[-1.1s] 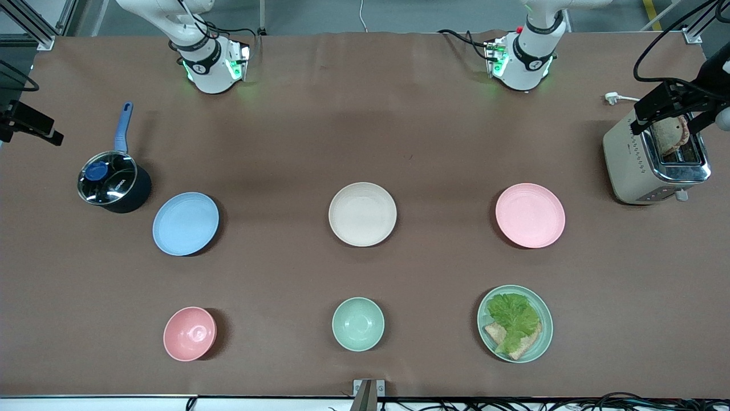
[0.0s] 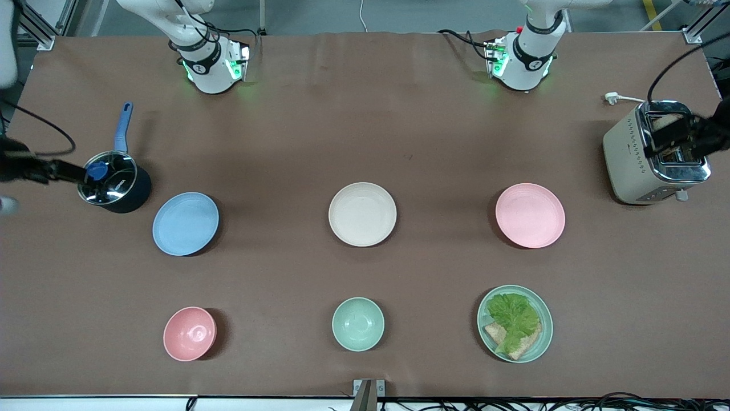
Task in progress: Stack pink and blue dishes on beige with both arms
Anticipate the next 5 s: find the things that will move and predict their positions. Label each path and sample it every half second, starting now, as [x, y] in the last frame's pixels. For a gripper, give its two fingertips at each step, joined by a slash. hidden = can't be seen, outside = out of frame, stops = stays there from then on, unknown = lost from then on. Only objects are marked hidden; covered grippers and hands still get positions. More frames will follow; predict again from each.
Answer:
blue plate: [186, 224] [186, 224] [186, 224] [186, 224] [189, 224] [171, 226] [158, 225] [188, 224] [223, 222] [264, 215] [299, 205]
pink plate: [530, 215] [530, 215] [530, 215] [530, 215] [530, 215] [532, 222] [488, 212] [400, 190] [369, 203] [362, 207] [363, 211]
robot's left gripper: [646, 154]/[691, 155] [610, 196]/[643, 201] [573, 214]/[597, 218] [560, 220]/[581, 223] [556, 219]/[567, 222] [564, 227]/[565, 227] [526, 218]/[527, 218] [436, 195]/[438, 195] [399, 205]/[401, 205] [392, 208]/[394, 209] [388, 217]/[404, 218]
robot's right gripper: [50, 179]/[90, 181] [101, 218]/[131, 216] [138, 232]/[161, 228] [153, 228]/[169, 226] [162, 226]/[165, 226] [143, 225]/[145, 225] [123, 221]/[125, 222] [152, 217]/[154, 217] [186, 213]/[188, 214] [227, 207]/[229, 208] [263, 198]/[265, 198]

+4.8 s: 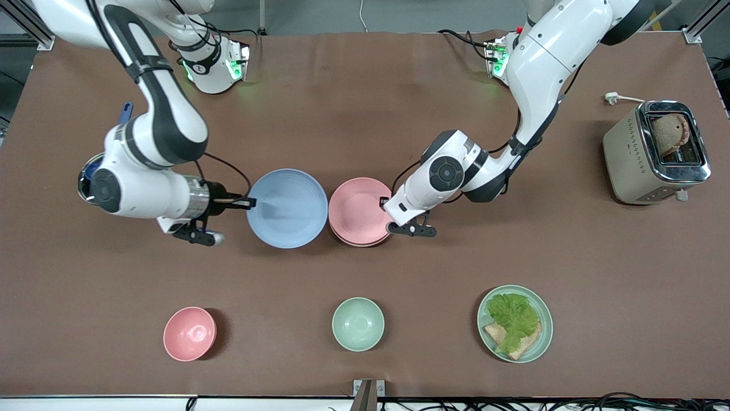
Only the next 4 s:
blue plate: [287, 208] [326, 198] [349, 196] [361, 197] [363, 205] stops
robot's left gripper: [389, 212]/[398, 213] [411, 219]/[444, 220] [527, 207]/[570, 207] [624, 153]/[675, 155] [644, 117]/[697, 118] [650, 119]/[704, 120] [652, 125]/[706, 124] [648, 125]/[701, 125] [641, 125]/[693, 126]
robot's right gripper: [253, 201]/[255, 202] [292, 192]/[293, 192] [322, 188]/[324, 188] [332, 192]/[333, 192] [331, 193]/[339, 194] [285, 200]/[314, 199] [139, 184]/[176, 190] [33, 147]/[75, 157] [23, 146]/[70, 150]

